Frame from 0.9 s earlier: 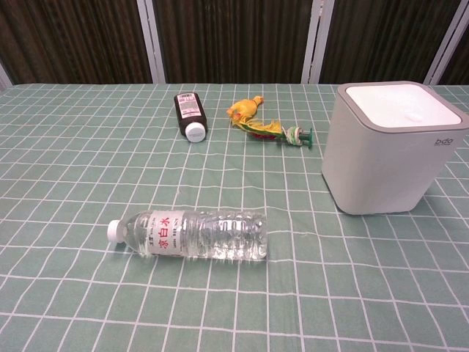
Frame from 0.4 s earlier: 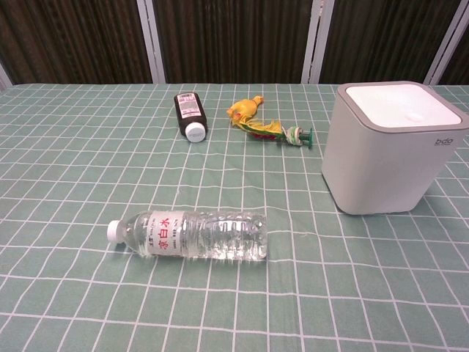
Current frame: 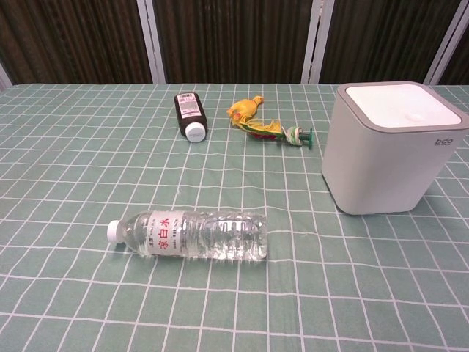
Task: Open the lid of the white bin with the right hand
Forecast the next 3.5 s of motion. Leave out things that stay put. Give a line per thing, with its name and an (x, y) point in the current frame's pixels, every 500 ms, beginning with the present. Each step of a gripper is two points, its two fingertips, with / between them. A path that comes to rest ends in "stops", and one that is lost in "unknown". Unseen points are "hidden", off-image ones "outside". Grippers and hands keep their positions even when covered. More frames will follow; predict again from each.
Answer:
white bin lid: (402, 106) (402, 106) (402, 106) (403, 106) (406, 98) (402, 66) (395, 65) (391, 65)
black robot gripper: outside outside (436, 107)/(438, 106) (412, 113)/(414, 111) (415, 115)/(418, 113) outside outside outside

